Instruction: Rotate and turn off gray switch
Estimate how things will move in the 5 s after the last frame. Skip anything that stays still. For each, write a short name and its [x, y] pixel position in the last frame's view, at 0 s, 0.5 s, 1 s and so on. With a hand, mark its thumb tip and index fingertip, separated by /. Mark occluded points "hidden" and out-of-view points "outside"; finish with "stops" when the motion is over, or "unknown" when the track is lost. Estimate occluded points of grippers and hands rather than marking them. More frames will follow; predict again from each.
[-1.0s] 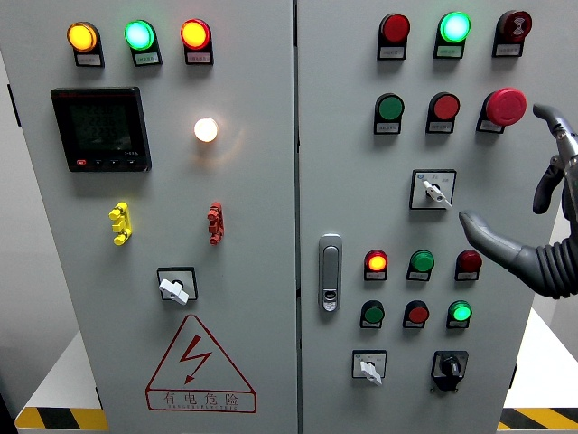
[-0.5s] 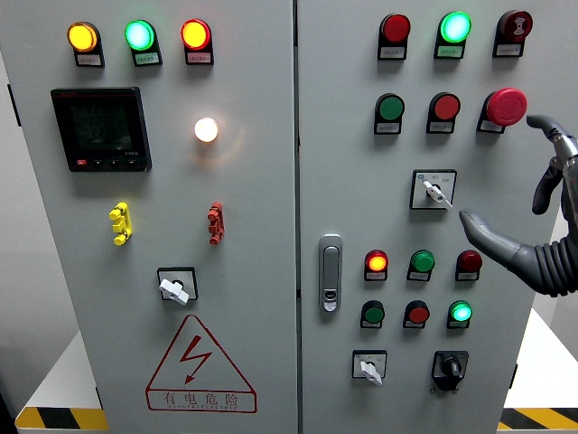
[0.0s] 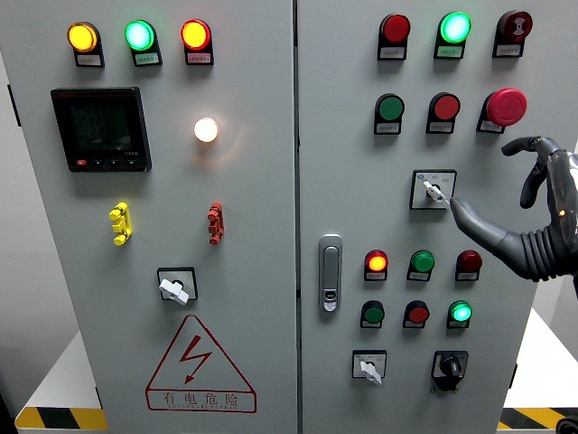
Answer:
gray robot hand: [453, 201]/[505, 151] [440, 204]/[487, 182] [423, 208]/[468, 195] [411, 209]/[456, 196] [408, 209]/[454, 197] [406, 211]/[452, 200] [404, 208]/[450, 200] [404, 204]/[450, 201] [406, 199]/[448, 201] [416, 191]/[447, 202] [420, 188]/[446, 202]

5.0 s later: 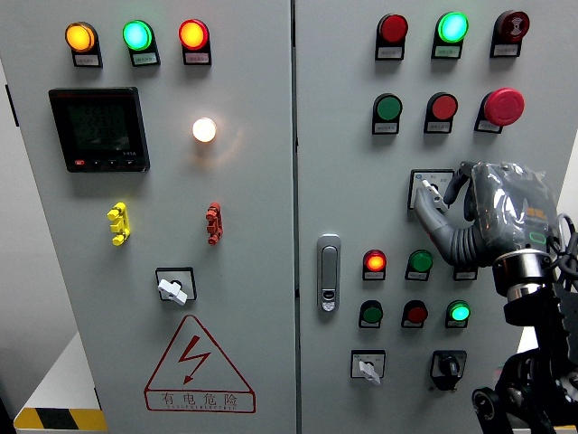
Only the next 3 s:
gray robot hand: [420, 188]/[446, 202] [424, 187]/[446, 203] [430, 184]/[447, 204] [447, 177]/[459, 195] [474, 181]/[479, 182] [486, 200]/[497, 167] [482, 235]/[522, 155]

